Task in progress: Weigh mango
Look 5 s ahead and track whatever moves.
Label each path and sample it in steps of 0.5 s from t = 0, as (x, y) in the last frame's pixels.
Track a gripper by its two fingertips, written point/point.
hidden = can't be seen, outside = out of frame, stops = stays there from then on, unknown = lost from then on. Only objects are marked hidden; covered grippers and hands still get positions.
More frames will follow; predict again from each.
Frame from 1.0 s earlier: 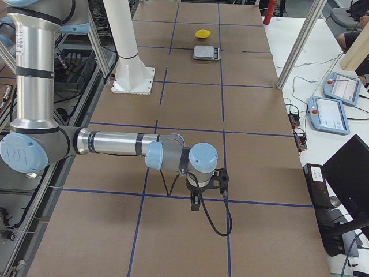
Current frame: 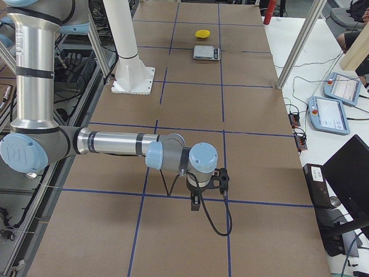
yellow mango: (202, 34) (202, 34) (202, 34) (202, 34) (202, 34) (203, 34) (204, 39) (205, 44) (205, 46) stops
right gripper: outside outside (206, 34)/(205, 29) (205, 35)/(205, 30) (204, 36)/(204, 32) (204, 37)/(204, 33) (206, 41)/(206, 37) (207, 46)/(207, 42) (208, 47)/(207, 43) (208, 48)/(207, 44) outside

